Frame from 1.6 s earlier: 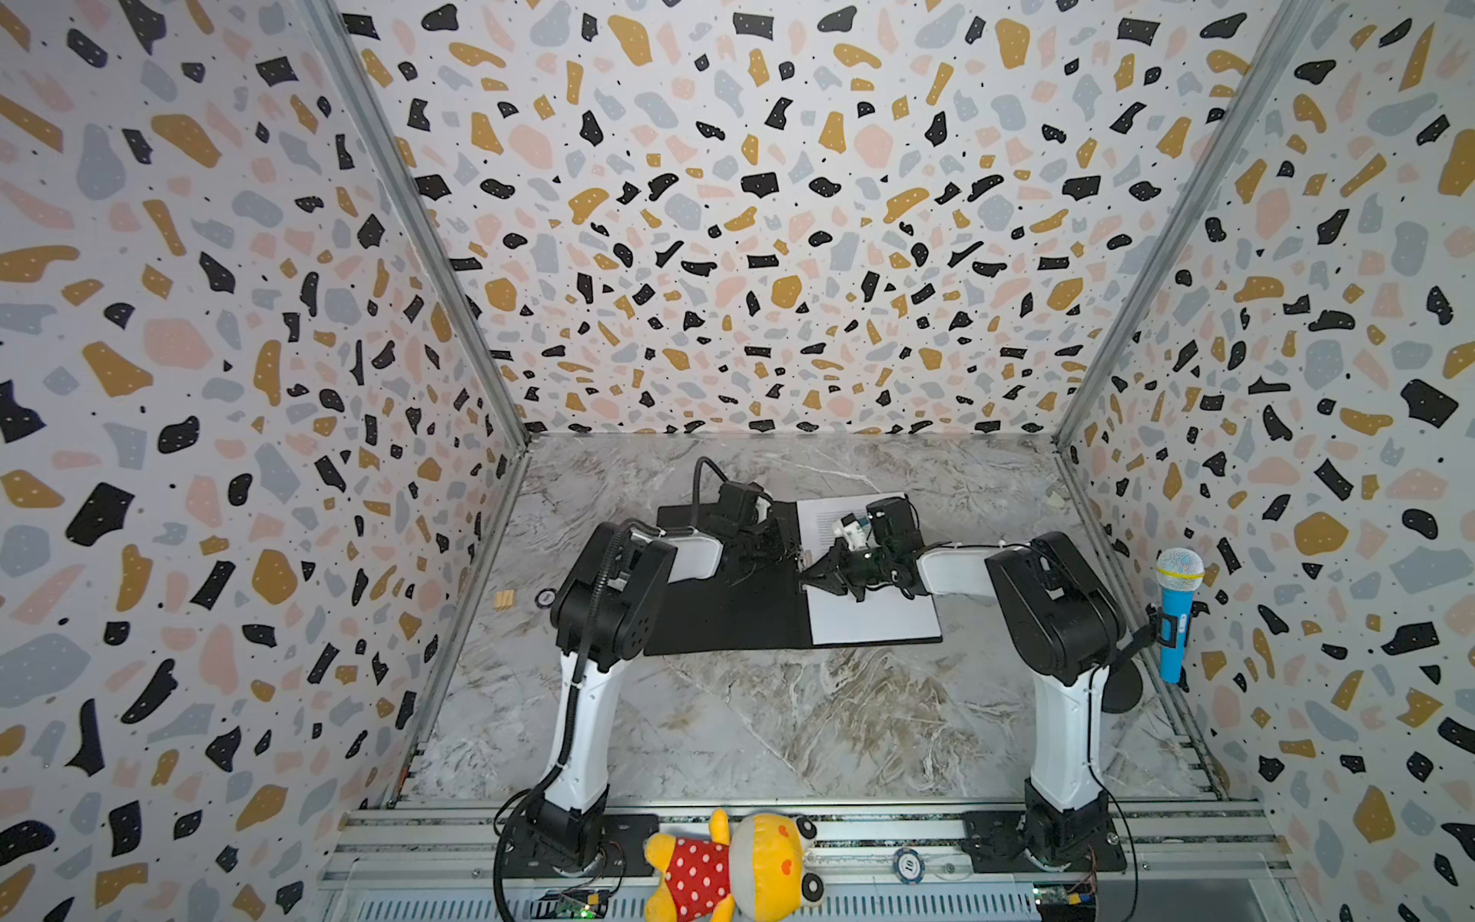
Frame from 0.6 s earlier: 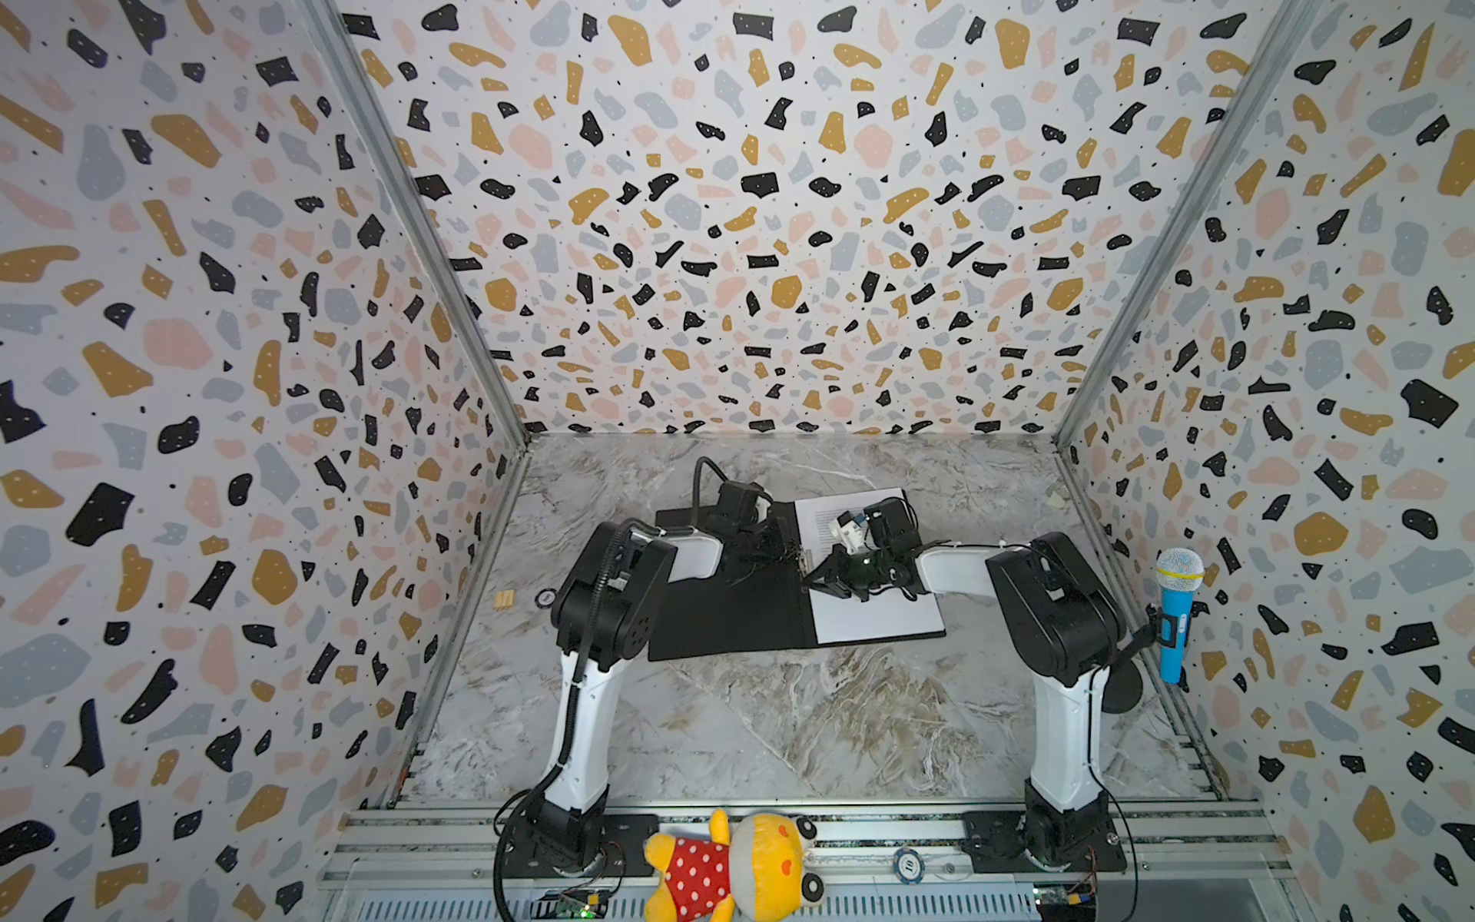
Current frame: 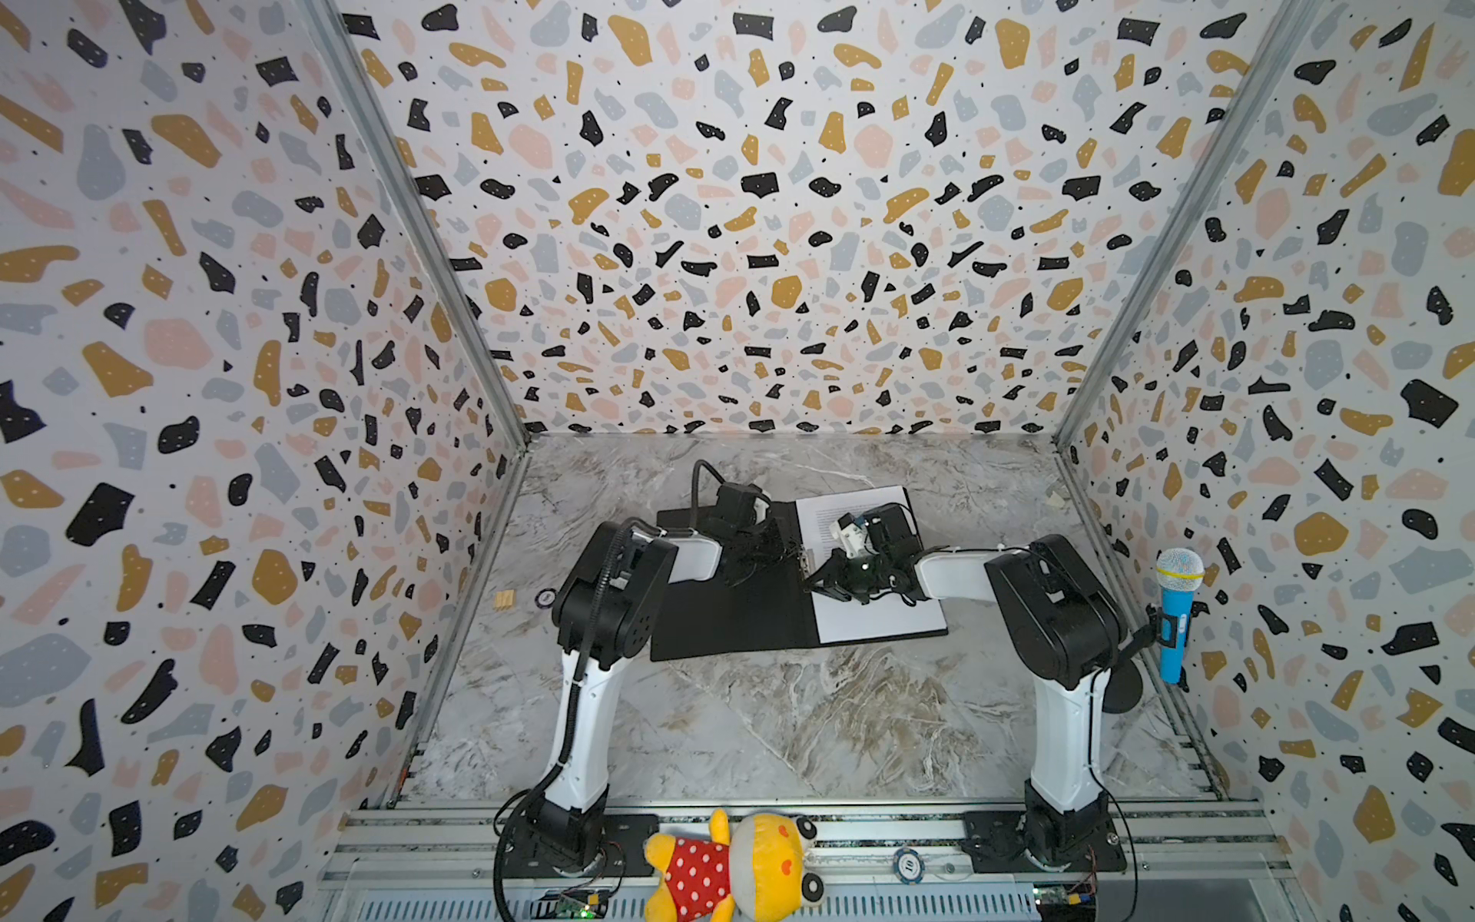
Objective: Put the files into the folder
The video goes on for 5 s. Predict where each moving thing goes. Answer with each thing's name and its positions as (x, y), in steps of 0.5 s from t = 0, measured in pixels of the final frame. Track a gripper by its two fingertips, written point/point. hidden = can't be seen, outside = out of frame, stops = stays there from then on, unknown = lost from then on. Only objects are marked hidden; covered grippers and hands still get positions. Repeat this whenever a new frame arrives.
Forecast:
robot's left gripper: (798, 544)/(798, 544) (798, 545)/(798, 545) (798, 545)/(798, 545) (798, 545)/(798, 545) (798, 545)/(798, 545) (796, 545)/(807, 540) (789, 546)/(813, 535) (732, 557)/(770, 541) (646, 580)/(688, 555) (629, 588)/(673, 564) (651, 581)/(692, 562)
robot's right gripper: (805, 585)/(805, 585) (804, 587)/(805, 587) (798, 583)/(805, 587) (793, 577)/(810, 587) (795, 578)/(817, 590) (840, 554)/(868, 564) (917, 567)/(951, 585) (909, 568)/(939, 584) stops

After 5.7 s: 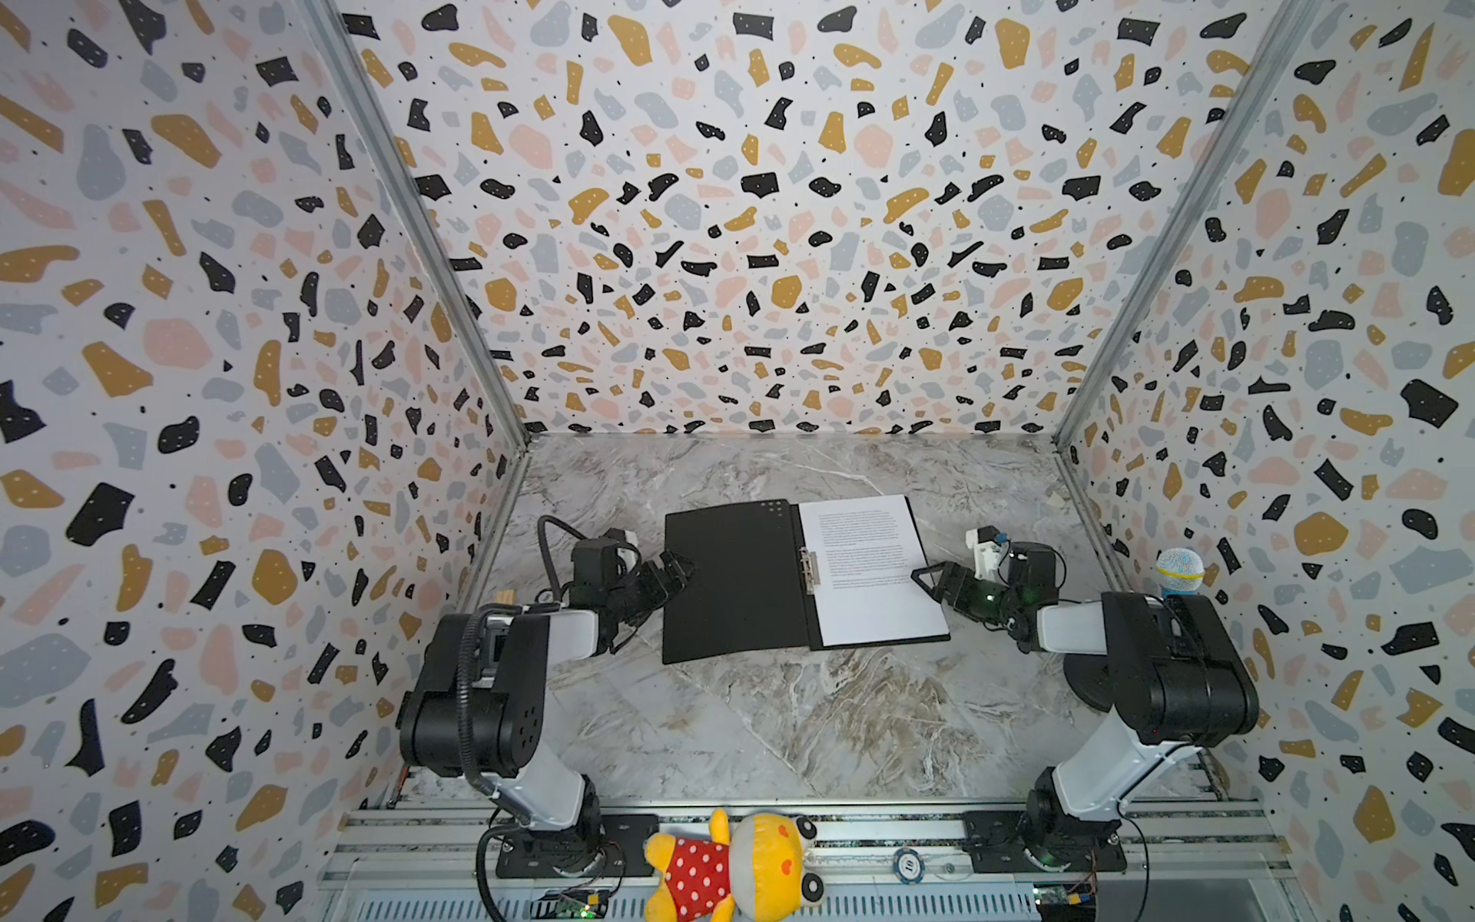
orange folder with black interior: (802, 574) (804, 567) (807, 560) (804, 556) (822, 556) (842, 563) (850, 567) (832, 576) stops
robot's left gripper: (664, 587)/(696, 562) (667, 562)/(696, 538) (674, 538)/(700, 516) (686, 518)/(709, 497) (734, 494)/(757, 479) (791, 501)/(816, 488) (823, 498)/(849, 487) (727, 493)/(757, 477) (636, 539)/(680, 515) (593, 560)/(643, 535) (565, 564)/(618, 536)
robot's right gripper: (913, 575)/(936, 588) (913, 575)/(937, 589) (913, 577)/(937, 590) (907, 580)/(930, 593) (899, 583)/(921, 595) (897, 585)/(919, 597) (912, 589)/(935, 605) (961, 585)/(989, 606) (969, 561)/(1005, 573) (978, 578)/(1033, 583) (968, 571)/(1025, 573)

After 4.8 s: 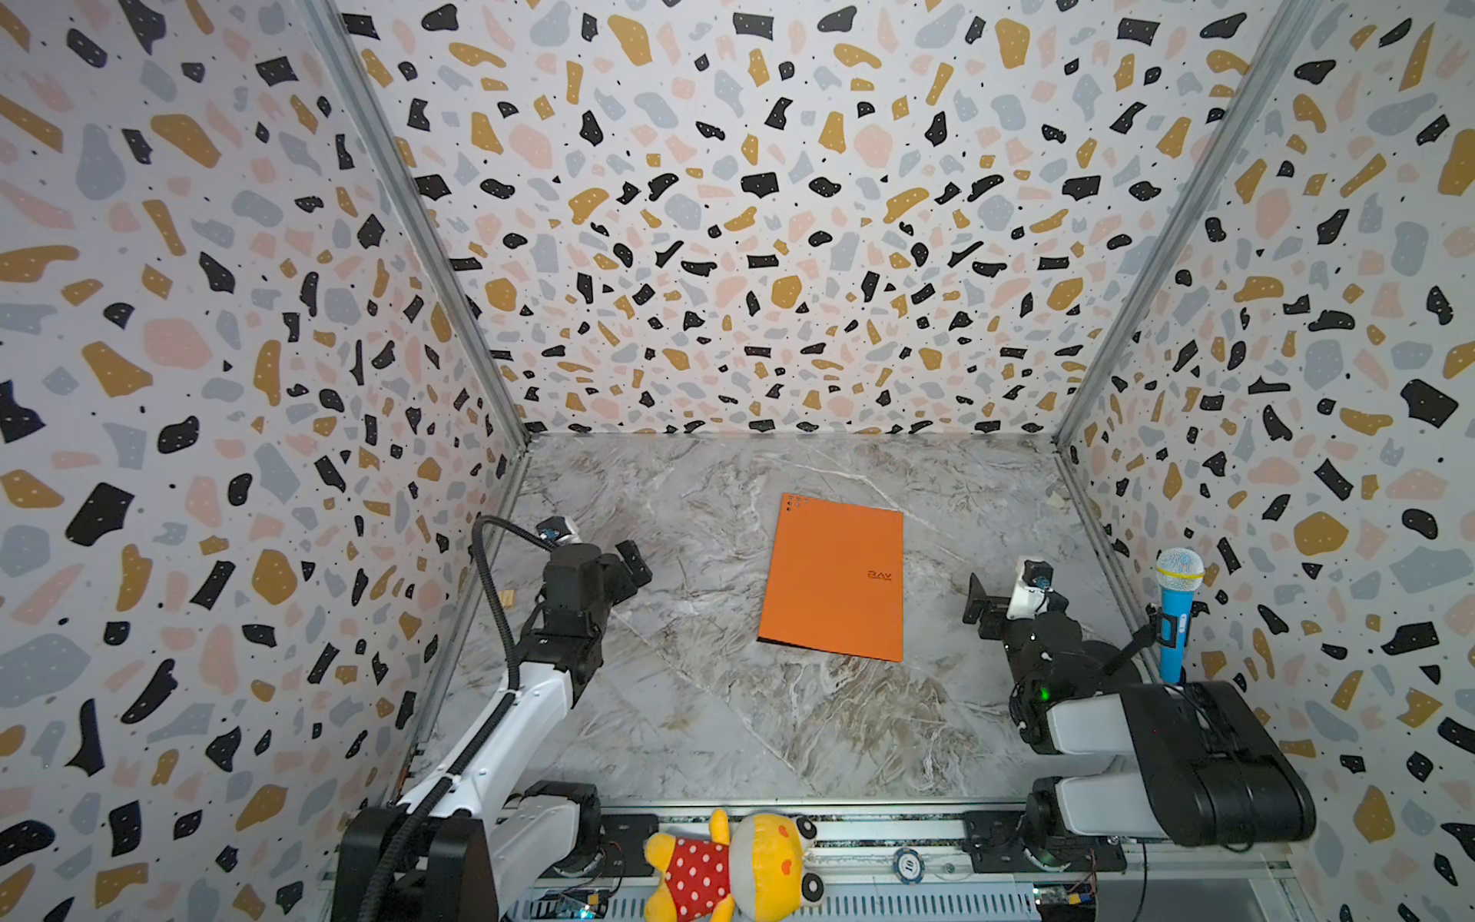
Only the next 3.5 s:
robot's left gripper: (579, 565)/(632, 539) (520, 595)/(575, 559) (503, 598)/(560, 565) (503, 596)/(563, 566) (501, 591)/(563, 561) (529, 586)/(590, 564) (541, 585)/(601, 567) unknown

